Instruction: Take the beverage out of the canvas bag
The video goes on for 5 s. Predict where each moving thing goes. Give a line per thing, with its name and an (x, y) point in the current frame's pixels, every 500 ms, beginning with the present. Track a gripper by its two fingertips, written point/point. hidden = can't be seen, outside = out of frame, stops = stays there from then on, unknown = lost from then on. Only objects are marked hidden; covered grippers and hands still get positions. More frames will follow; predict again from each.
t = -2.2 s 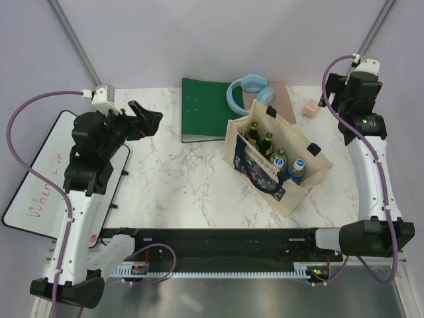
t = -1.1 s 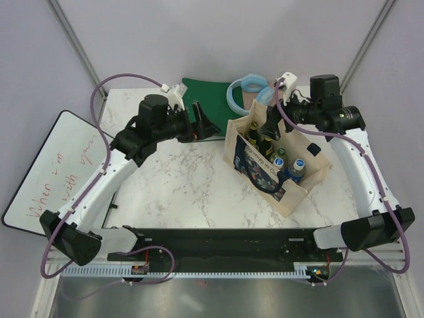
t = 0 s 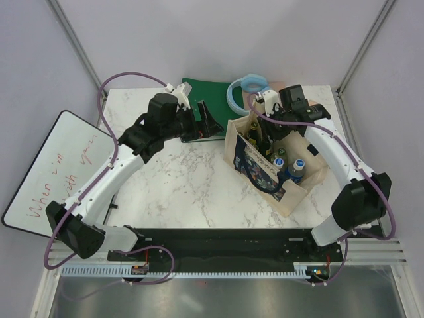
green glass bottle: (266, 146) (266, 146) (267, 140) (276, 122) (307, 96) (341, 109) (342, 117) (337, 118) (333, 119) stops
robot's left gripper: (204, 132)/(222, 129) (202, 134)/(221, 131) (202, 134)/(221, 131) (208, 127)/(227, 127) (214, 126)/(233, 126) (217, 122)/(236, 123) (224, 110)/(243, 112) (226, 109)/(246, 109) (228, 109)/(247, 110) (238, 108)/(258, 113) (244, 118)/(264, 126)
robot's right gripper: (263, 140)/(271, 135) (264, 143)/(269, 139) (265, 140)/(270, 136) (271, 107)/(277, 102) (309, 69)/(318, 64) (348, 84)/(357, 83) (349, 101)/(357, 100) (344, 101)/(351, 101) (335, 105)/(342, 105) (334, 97)/(356, 94) (327, 96)/(350, 88)

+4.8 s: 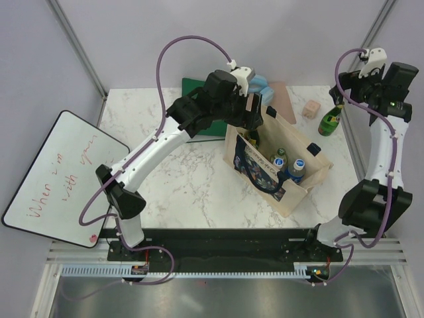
green glass bottle: (253, 136) (253, 136) (253, 136) (253, 136) (253, 136) (253, 136) (253, 136) (253, 134) (245, 112) (212, 93) (165, 115)
robot's left gripper: (242, 115)/(262, 122) (245, 118)/(264, 124) (256, 126)/(271, 132) (253, 128)/(267, 134) (249, 119)/(262, 124) (250, 123)/(261, 127) (252, 126)/(257, 129) (253, 122)/(259, 125) (246, 88)/(253, 92) (208, 67)/(216, 69) (157, 94)/(164, 94)
robot's right gripper: (331, 91)/(355, 85) (320, 106)/(342, 98) (318, 110)/(339, 103) (317, 110)/(338, 104) (315, 112)/(336, 106) (315, 112)/(335, 106) (315, 112)/(335, 106) (314, 112)/(334, 106) (308, 113)/(327, 107) (286, 113)/(302, 101) (272, 120)/(286, 106)

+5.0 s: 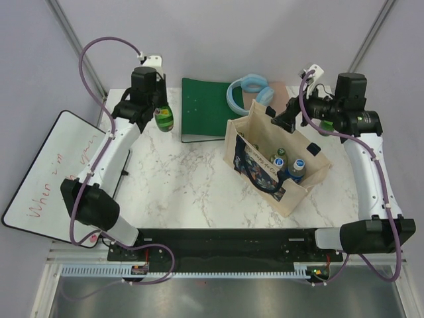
robot's left gripper: (157, 94)/(164, 94) (149, 94)/(155, 93) (154, 92)/(160, 91) (151, 89)/(164, 87) (150, 79)/(167, 75) (205, 106)/(220, 103) (231, 145)/(246, 139) (238, 154)/(247, 152) (240, 156)/(240, 156) (238, 158)/(238, 158) (238, 159)/(238, 159)
robot's right gripper: (272, 120)/(286, 106) (266, 129)/(279, 115) (266, 130)/(279, 115) (263, 131)/(276, 117) (259, 139)/(270, 122) (264, 147)/(269, 139) (262, 163)/(263, 161) (256, 171)/(257, 168) (253, 159)/(258, 150) (249, 149)/(256, 141) (247, 151)/(254, 143)

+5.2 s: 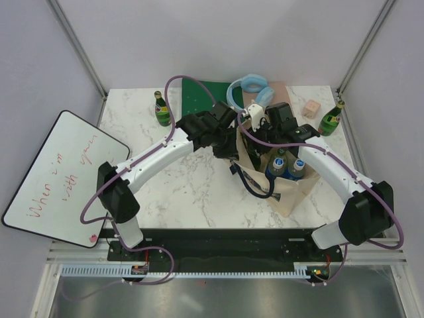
green glass bottle: (254, 158) (254, 158) (256, 157) (260, 148) (274, 126) (303, 107) (330, 116) (338, 139) (338, 145) stops
robot's left gripper: (237, 159)/(237, 159) (237, 159)/(237, 159) (237, 159)/(237, 159) (237, 158)/(239, 158) (232, 156)/(247, 155) (229, 151)/(248, 150) (220, 137)/(242, 140) (216, 124)/(239, 129) (220, 126)/(242, 130) (222, 126)/(243, 131) (224, 126)/(246, 131)
robot's right gripper: (248, 151)/(255, 144) (250, 150)/(255, 145) (251, 151)/(255, 147) (253, 134)/(258, 128) (270, 105)/(277, 99) (305, 76)/(313, 72) (340, 89)/(349, 88) (343, 124)/(352, 123) (342, 128)/(350, 127) (341, 127)/(348, 127) (337, 123)/(358, 122)

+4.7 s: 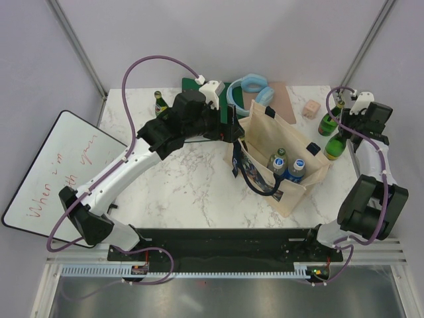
green glass bottle: (242, 146) (242, 146) (242, 146) (242, 146) (242, 146) (242, 146) (242, 146) (242, 146) (241, 140) (238, 128) (221, 115)
robot's left gripper: (222, 127)/(243, 132) (228, 123)/(249, 128) (241, 124)/(261, 129) (249, 134)/(268, 136) (238, 134)/(258, 137) (234, 136)/(254, 139) (233, 136)/(247, 139) (237, 137)/(243, 139) (237, 130)/(243, 132) (232, 111)/(239, 114) (211, 95)/(219, 97)
robot's right gripper: (340, 127)/(349, 127) (335, 120)/(359, 118) (319, 109)/(341, 104) (307, 114)/(327, 108) (291, 116)/(310, 108) (283, 126)/(301, 116) (281, 129)/(299, 120) (281, 133)/(298, 122) (277, 137)/(292, 123) (274, 139)/(286, 122) (267, 140)/(278, 123)

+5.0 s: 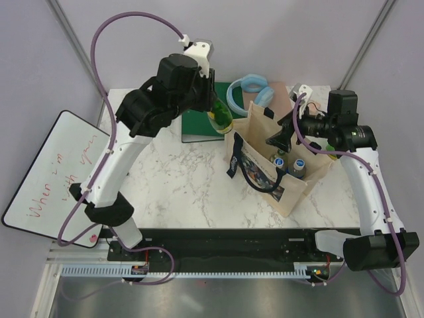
green glass bottle: (219, 114) (193, 133) (176, 140) (167, 131) (165, 131) (165, 131) (165, 131) hidden hidden (165, 131) (165, 131)
robot's left gripper: (208, 94)/(216, 95) (183, 111)/(191, 112) (168, 127)/(174, 127) (159, 117)/(165, 117) (159, 115)/(165, 115) (155, 112)/(168, 113) (148, 104)/(170, 103) (207, 128)/(224, 125) (235, 150)/(252, 145) (247, 164)/(264, 160) (257, 168)/(258, 168)
robot's right gripper: (266, 140)/(277, 123) (262, 143)/(272, 125) (261, 144)/(271, 126) (260, 145)/(270, 128) (261, 146)/(271, 128) (261, 147)/(271, 130) (266, 145)/(277, 128) (276, 147)/(287, 132) (284, 165)/(286, 161) (283, 180)/(284, 176) (282, 180)/(283, 175)

